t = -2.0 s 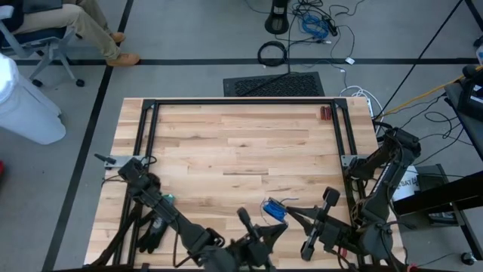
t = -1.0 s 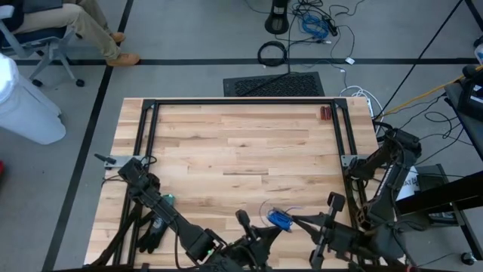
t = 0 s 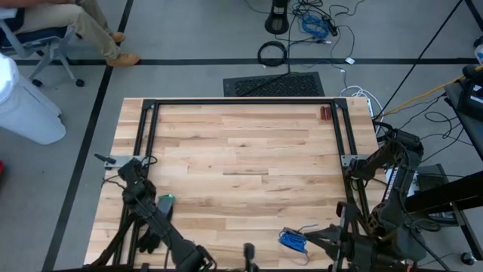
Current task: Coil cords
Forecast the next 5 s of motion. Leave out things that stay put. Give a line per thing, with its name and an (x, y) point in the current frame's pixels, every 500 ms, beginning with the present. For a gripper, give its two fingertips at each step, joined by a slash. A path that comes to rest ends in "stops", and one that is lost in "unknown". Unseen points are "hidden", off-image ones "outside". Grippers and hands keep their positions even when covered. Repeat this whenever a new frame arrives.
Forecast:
robot's left gripper: outside outside outside outside (305, 269)/outside (308, 270)/outside outside outside (301, 269)/(301, 270) (306, 256)/(306, 256) (309, 244)/(309, 244)
robot's right gripper: (305, 235)/(305, 235) (307, 239)/(307, 239) (307, 239)/(307, 239) (307, 239)/(307, 239) (307, 243)/(307, 243) (304, 240)/(304, 240) (305, 240)/(305, 240) (305, 240)/(305, 240) (310, 245)/(310, 245) stops

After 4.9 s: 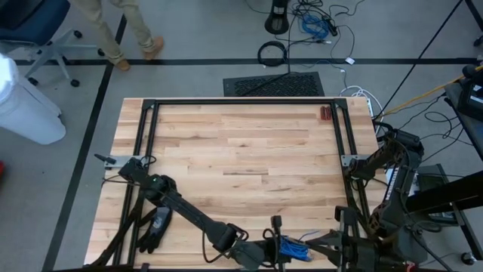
spool of blue wire: (294, 248) (300, 253) (306, 259) (300, 260) (290, 259) (281, 256) (272, 249) (267, 242) (262, 237) (259, 236) (256, 234)
robot's left gripper: (309, 247)/(309, 248) (304, 249)/(304, 249) (287, 246)/(287, 246) (274, 252)/(274, 252) (264, 248)/(264, 249) (257, 251)/(257, 251) (262, 239)/(262, 239) (262, 239)/(262, 240) (261, 238)/(262, 241) (264, 233)/(264, 236) (266, 232)/(266, 236)
robot's right gripper: (305, 243)/(305, 243) (317, 253)/(317, 253) (319, 254)/(319, 254) (311, 259)/(311, 259) (294, 255)/(294, 255) (291, 251)/(291, 251) (281, 245)/(281, 245) (275, 238)/(275, 238) (272, 233)/(272, 233) (265, 228)/(265, 228) (264, 228)/(264, 228)

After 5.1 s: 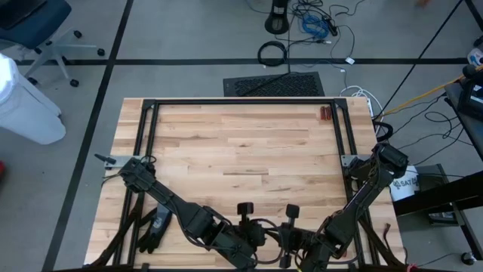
spool of blue wire: (255, 234) hidden hidden hidden hidden (267, 248) (268, 248) (269, 249) (262, 263) hidden hidden
robot's left gripper: (266, 232)/(266, 237) (271, 228)/(271, 239) (278, 224)/(278, 237) (264, 248)/(263, 263) (256, 246)/(257, 259) (258, 248)/(260, 262) (262, 243)/(264, 256) (268, 250)/(268, 252) (259, 265)/(259, 266) outside (246, 268)/(246, 269)
robot's right gripper: (264, 228)/(264, 228) (259, 237)/(259, 237) (258, 244)/(258, 244) (266, 249)/(266, 249) (276, 242)/(276, 242) (276, 242)/(276, 242) (276, 241)/(276, 241) (276, 240)/(276, 240) (283, 245)/(283, 242) (288, 258)/(288, 254) (277, 245)/(277, 242)

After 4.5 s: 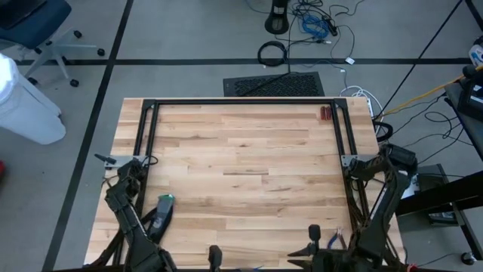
spool of blue wire: hidden hidden (254, 255) (254, 259) (256, 262) (257, 262) (258, 262) (260, 263) (259, 257) (266, 253) (276, 250)
robot's left gripper: outside (246, 268)/(246, 269) (248, 258)/(248, 259) (247, 267)/(247, 267) (250, 269)/(250, 270) (252, 267)/(252, 268) (253, 269)/(253, 269) (257, 268)/(257, 268) (259, 264)/(258, 270) (238, 268)/outside (249, 268)/outside
robot's right gripper: (288, 258)/(288, 254) (277, 245)/(277, 242) (274, 241)/(274, 238) (277, 259)/(277, 255) (271, 260)/(271, 253) (272, 263)/(272, 256) (268, 262)/(267, 255) (265, 260)/(265, 258) (265, 254)/(265, 254) (274, 252)/(274, 252) (288, 239)/(288, 239)

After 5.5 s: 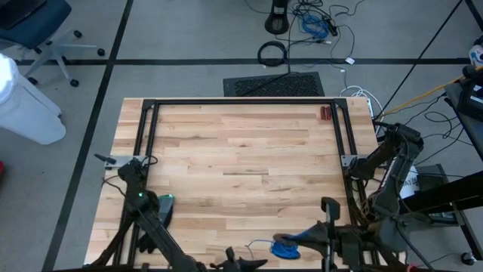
spool of blue wire: (285, 246) (297, 244) (309, 255) (321, 269) (320, 269) (319, 269) (317, 267) (314, 258) (301, 244) (296, 238) (290, 233)
robot's left gripper: (267, 261)/outside outside (280, 258)/(277, 266) (282, 248)/(280, 256) (283, 246)/(280, 254) (281, 247)/(280, 250) (281, 248)/(280, 248) (275, 257)/(275, 258) (275, 261)/(275, 262) (275, 264)/(275, 264) (282, 252)/(282, 253)
robot's right gripper: (293, 238)/(293, 238) (306, 240)/(306, 240) (320, 251)/(320, 251) (328, 265)/(328, 265) (328, 267)/(328, 267) (327, 266)/(327, 266) (326, 265)/(326, 265) (323, 254)/(323, 254) (308, 238)/(308, 238) (304, 231)/(304, 231) (296, 227)/(296, 227)

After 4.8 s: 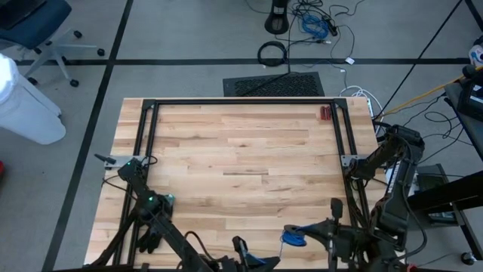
spool of blue wire: (294, 236) (284, 228) (274, 220) (270, 219) (270, 221) (270, 222) stops
robot's left gripper: (278, 260)/(278, 260) (283, 238)/(283, 238) (279, 228)/(279, 228) (277, 226)/(277, 226) (274, 224)/(274, 225) (266, 224)/(267, 224) (271, 222)/(272, 223) (277, 223)/(282, 228) (290, 237)/(296, 251) (292, 240)/(297, 255) (280, 249)/(286, 264)
robot's right gripper: (301, 229)/(301, 229) (287, 218)/(287, 218) (280, 213)/(280, 213) (279, 214)/(279, 214) (279, 217)/(279, 217) (278, 217)/(278, 217) (277, 216)/(277, 216) (276, 216)/(276, 216) (275, 216)/(275, 216) (274, 216)/(274, 216) (276, 219)/(276, 219)

